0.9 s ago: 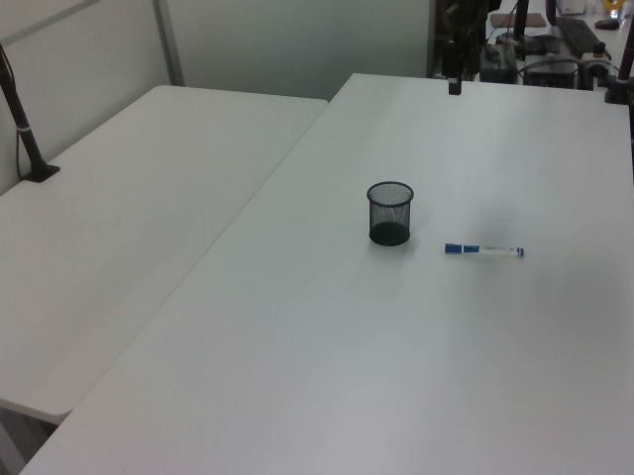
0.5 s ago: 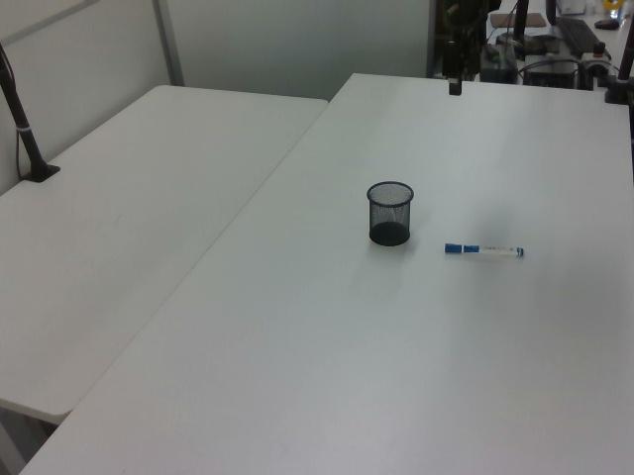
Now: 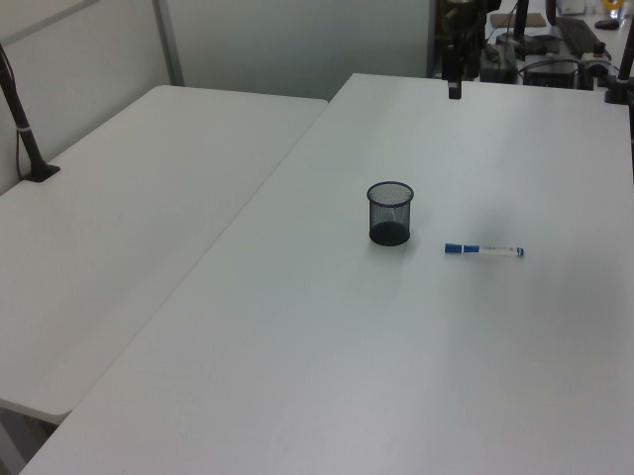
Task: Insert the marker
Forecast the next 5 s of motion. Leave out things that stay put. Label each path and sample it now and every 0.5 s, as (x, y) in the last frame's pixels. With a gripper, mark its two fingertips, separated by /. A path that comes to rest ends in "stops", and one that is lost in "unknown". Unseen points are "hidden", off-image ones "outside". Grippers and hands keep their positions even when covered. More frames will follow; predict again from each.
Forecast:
blue and white marker: (484, 250) (484, 250) (484, 250) (484, 250) (484, 250) (484, 253) (484, 255) (480, 218) (448, 160) (409, 138) (394, 155)
gripper: (472, 80)/(455, 100) (460, 125)/(447, 147) (460, 180)/(453, 205) (457, 223)/(453, 248) (459, 241)/(457, 257) (455, 248)/(453, 261) (454, 252)/(453, 257) (452, 224)/(452, 229) (424, 149)/(423, 152) (380, 111)/(377, 114) (371, 132)/(367, 135)

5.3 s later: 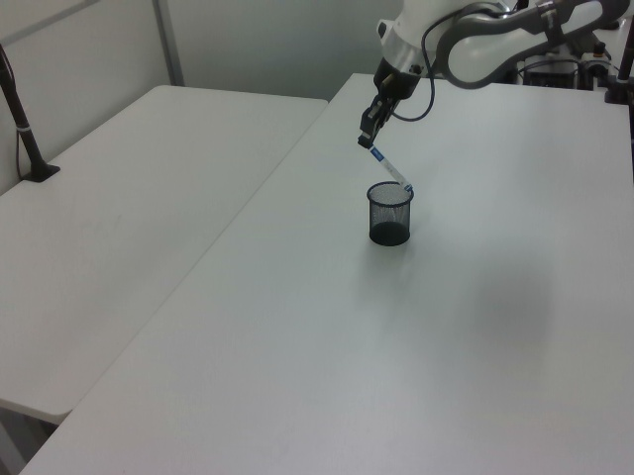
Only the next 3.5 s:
blue and white marker: (386, 164) (383, 171) (382, 174) (387, 209) stops
gripper: (367, 142)/(363, 145) (364, 148)/(361, 151) (362, 149)/(358, 153) (369, 154)/(358, 164) (400, 148)/(379, 169) (449, 118)/(434, 139) (474, 94)/(462, 113) (476, 87)/(461, 105)

